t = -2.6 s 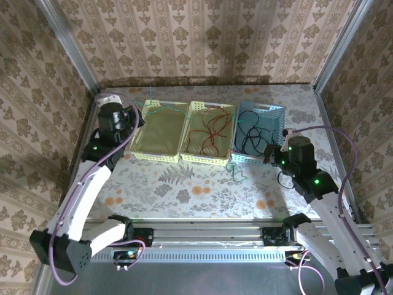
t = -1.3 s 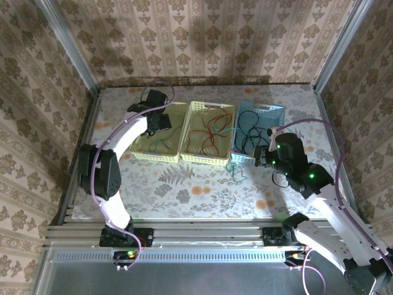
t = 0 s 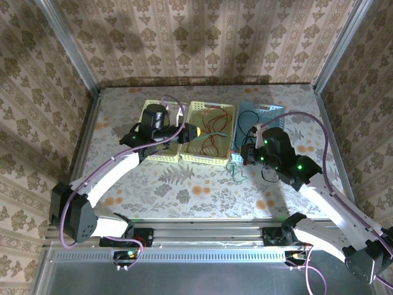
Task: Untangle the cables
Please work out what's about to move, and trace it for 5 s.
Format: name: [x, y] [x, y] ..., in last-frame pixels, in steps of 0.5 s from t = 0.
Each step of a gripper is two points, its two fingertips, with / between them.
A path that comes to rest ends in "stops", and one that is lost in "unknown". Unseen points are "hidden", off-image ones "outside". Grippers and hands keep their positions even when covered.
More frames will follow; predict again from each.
green cable: [185, 136] [178, 132] [167, 131] [164, 132] [160, 130] stops
green cable: [235, 171] [235, 171] [235, 171] [235, 171] [235, 171] [235, 170] [235, 169] [235, 168] [235, 168] [234, 168] [233, 163]
robot's left gripper: [199, 131]/[199, 131] [175, 123]/[176, 123] [147, 118]/[147, 117] [143, 123]/[159, 110] [161, 132]/[183, 128] [173, 139]/[195, 139] [174, 138]/[196, 138] [176, 137]/[198, 137] [176, 136]/[198, 137] [177, 135]/[199, 136] [183, 135]/[204, 138]
robot's right gripper: [242, 148]/[242, 148] [238, 145]/[250, 145] [237, 148]/[249, 148] [236, 154]/[247, 154] [239, 169]/[250, 169] [240, 181]/[250, 181] [241, 178]/[247, 178] [245, 175]/[252, 176] [244, 175]/[251, 175] [245, 175]/[252, 176] [250, 174]/[250, 174]

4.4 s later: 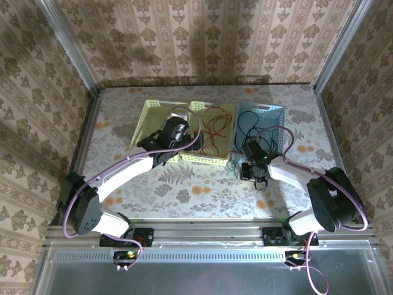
green cable: [235, 168] [233, 164] [231, 160] [231, 156] [232, 156] [234, 155] [234, 151] [233, 147] [227, 141] [191, 123] [170, 132]
robot's left gripper: [177, 135]/[199, 136] [180, 135]/[202, 137] [202, 143]/[219, 152] [216, 152]/[223, 158] [219, 158]/[220, 158] [218, 159]/[218, 159] [224, 154]/[225, 154] [234, 152]/[234, 152] [212, 137]/[212, 137] [177, 119]/[177, 119] [154, 123]/[166, 115]
robot's right gripper: [244, 176]/[252, 176] [249, 175]/[249, 175] [246, 163]/[247, 163] [238, 153]/[239, 153] [253, 150]/[253, 150] [268, 146]/[268, 146] [254, 150]/[254, 150] [237, 153]/[237, 153] [248, 148]/[248, 148] [253, 144]/[263, 146] [253, 147]/[263, 149]

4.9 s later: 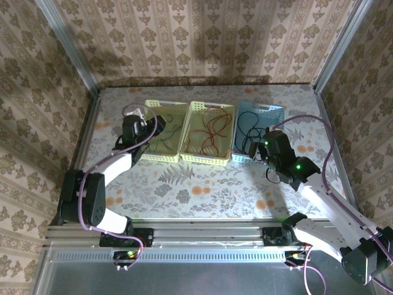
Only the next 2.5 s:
green cable: [170, 131] [169, 135] [168, 139] [165, 138] stops
blue plastic basket: [259, 133] [259, 133] [258, 130] [255, 119] stops
black cables: [254, 135] [254, 135] [253, 132] [250, 121] stops
robot's left gripper: [155, 123]/[162, 118] [127, 126]/[147, 114] [90, 161]/[112, 152] [99, 160]/[121, 152] [110, 140]/[132, 136] [110, 137]/[132, 134]
robot's right gripper: [253, 147]/[263, 149] [262, 148]/[274, 150] [272, 151]/[295, 155] [270, 134]/[292, 137] [266, 134]/[288, 135] [266, 134]/[287, 135]

